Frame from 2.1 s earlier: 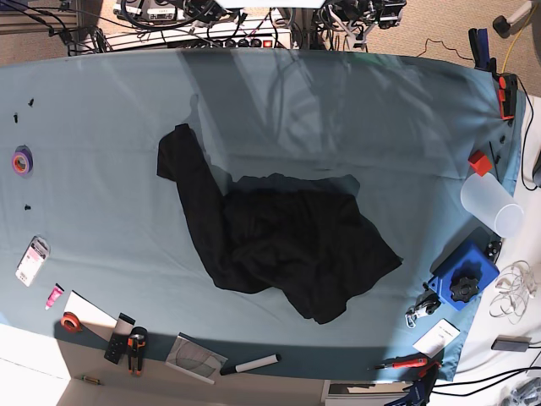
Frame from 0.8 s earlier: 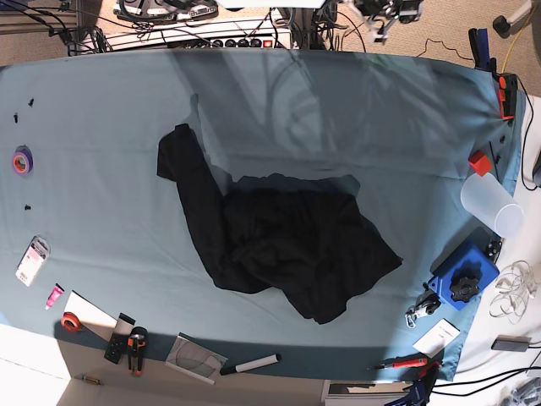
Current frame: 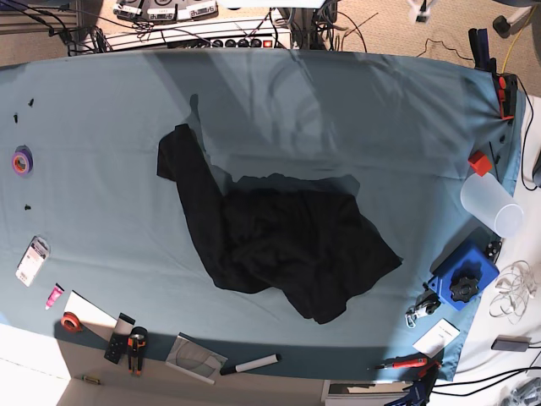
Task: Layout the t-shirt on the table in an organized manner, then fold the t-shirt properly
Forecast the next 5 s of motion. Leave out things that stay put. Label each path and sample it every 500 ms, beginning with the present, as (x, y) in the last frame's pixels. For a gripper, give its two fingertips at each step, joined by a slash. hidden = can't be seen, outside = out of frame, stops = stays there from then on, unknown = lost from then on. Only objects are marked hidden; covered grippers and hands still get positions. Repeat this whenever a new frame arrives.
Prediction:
robot's left gripper: outside outside outside (452, 64)/(451, 64) (435, 124)/(429, 121) (441, 134)/(418, 125) (437, 136)/(413, 127) stops
robot's right gripper: outside (102, 12)/(102, 12) (98, 68)/(98, 68) (128, 104)/(127, 104) (109, 117)/(108, 118) (126, 132)/(99, 138) (176, 137)/(152, 145) (193, 141)/(169, 149) (192, 154)/(165, 162) (192, 146)/(163, 155) (193, 144)/(166, 151)

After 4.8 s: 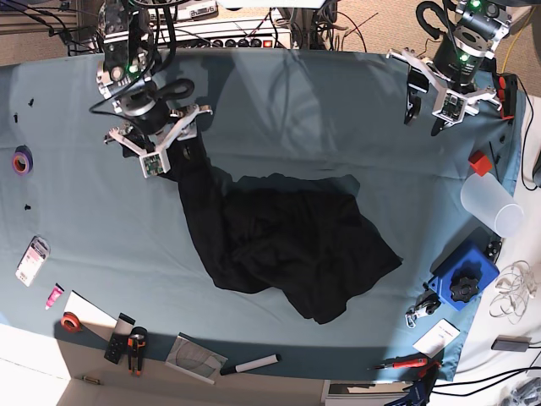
black t-shirt: (279, 238) (279, 238) (279, 238) (278, 236) (270, 229) (259, 219) (258, 218) (258, 220) (262, 233) (261, 225) (259, 211)
robot's left gripper: (437, 136)/(413, 127) (434, 137)/(410, 128) (434, 137)/(410, 128) (433, 139)/(409, 130) (410, 158)/(387, 148) (329, 229)/(308, 206) (324, 263)/(305, 240) (328, 254)/(326, 253) (398, 279)/(397, 278) (419, 217)/(417, 217) (410, 191)/(388, 183)
robot's right gripper: (192, 146)/(165, 153) (199, 136)/(173, 142) (209, 135)/(202, 137) (185, 153)/(183, 154) (144, 116)/(142, 116) (115, 116)/(114, 117) (116, 116)/(114, 116) (115, 121)/(113, 121) (92, 173)/(90, 173) (33, 167)/(32, 167) (50, 138)/(49, 137)

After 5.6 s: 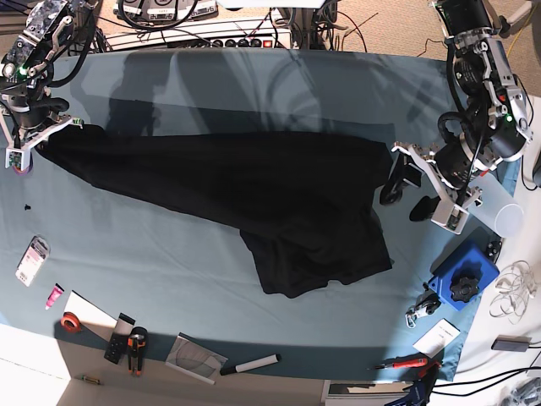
black t-shirt: (256, 194) (256, 194) (256, 194) (249, 209) (237, 236) (252, 233) (275, 209) (285, 183) (278, 165) (273, 194) (265, 243)
robot's left gripper: (414, 222)/(387, 207) (383, 270)/(356, 256) (380, 259)/(357, 248) (353, 252)/(351, 251) (367, 332)/(365, 331) (406, 335)/(405, 335) (403, 190)/(402, 188) (402, 124)/(400, 123) (449, 123)/(447, 122) (455, 215)/(454, 214) (416, 309)/(413, 308)
robot's right gripper: (50, 137)/(49, 137) (50, 136)/(49, 136) (50, 136)/(49, 136) (50, 136)/(49, 136) (49, 142)/(48, 142) (80, 194)/(79, 194) (92, 175)/(91, 175) (95, 133)/(94, 134) (60, 143)/(59, 142) (46, 209)/(45, 209) (64, 291)/(63, 290)

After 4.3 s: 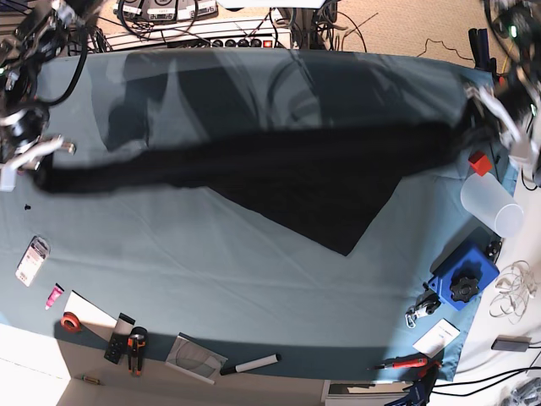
black t-shirt: (279, 175) (264, 222) (267, 274) (270, 312) (267, 293) (263, 274) (259, 249) (253, 219) (255, 190) (266, 164) (268, 180)
robot's left gripper: (453, 158)/(452, 157) (428, 278)/(426, 276) (422, 368)/(419, 367) (419, 371)/(417, 370) (499, 340)/(497, 339) (501, 300)/(499, 298) (457, 259)/(455, 257) (400, 170)/(398, 168) (401, 114)/(399, 113) (396, 65)/(394, 63) (391, 67)/(389, 66)
robot's right gripper: (54, 182)/(53, 182) (68, 255)/(67, 255) (52, 325)/(51, 325) (39, 331)/(38, 331) (9, 297)/(8, 297) (21, 273)/(20, 273) (33, 247)/(32, 247) (20, 210)/(20, 210) (26, 192)/(25, 192) (49, 184)/(48, 184) (17, 219)/(16, 218)

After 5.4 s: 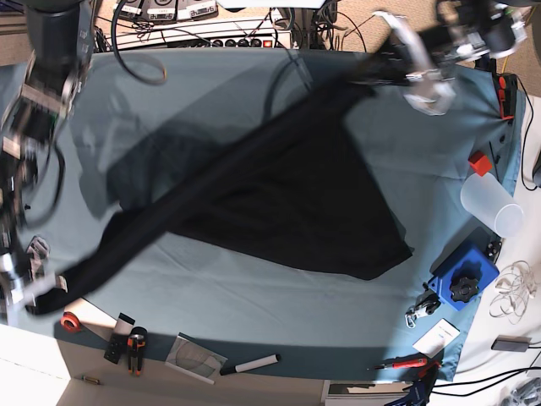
black t-shirt: (269, 206) (239, 186) (232, 177) (230, 175) (230, 174) (230, 174) (230, 174) (230, 174) (230, 174) (230, 174) (235, 176)
robot's left gripper: (358, 84)/(356, 82) (256, 53)/(252, 43) (254, 78)/(246, 56) (367, 189)/(348, 177) (461, 197)/(443, 193) (471, 188)/(471, 188) (464, 197)/(463, 197) (453, 213)/(435, 206) (410, 230)/(394, 223) (408, 255)/(394, 248) (394, 248)/(384, 242)
robot's right gripper: (41, 303)/(40, 303) (40, 300)/(32, 299) (40, 306)/(27, 305) (41, 330)/(30, 327) (57, 329)/(47, 328) (56, 282)/(50, 281) (101, 203)/(93, 204) (115, 201)/(107, 202) stops

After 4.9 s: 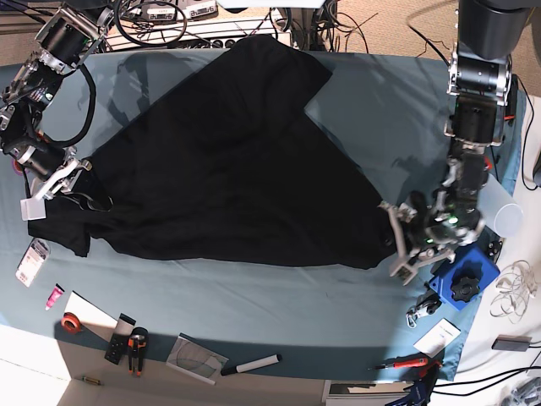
black t-shirt: (230, 174) (253, 184) (265, 188) (268, 191) (274, 195) (276, 195) (276, 195) (276, 194) (267, 203) (249, 226) (245, 232)
robot's left gripper: (399, 249)/(385, 240) (423, 257)/(422, 256) (438, 267)/(437, 266) (442, 258)/(441, 257) (458, 254)/(457, 253) stops
robot's right gripper: (114, 199)/(106, 201) (113, 164)/(103, 164) (100, 148)/(88, 148) (127, 188)/(114, 189) (114, 250)/(101, 249) (203, 270)/(195, 275) (276, 167)/(270, 181) (285, 155)/(284, 157) (275, 190)/(274, 191) (203, 228)/(202, 229) (119, 209)/(118, 209)

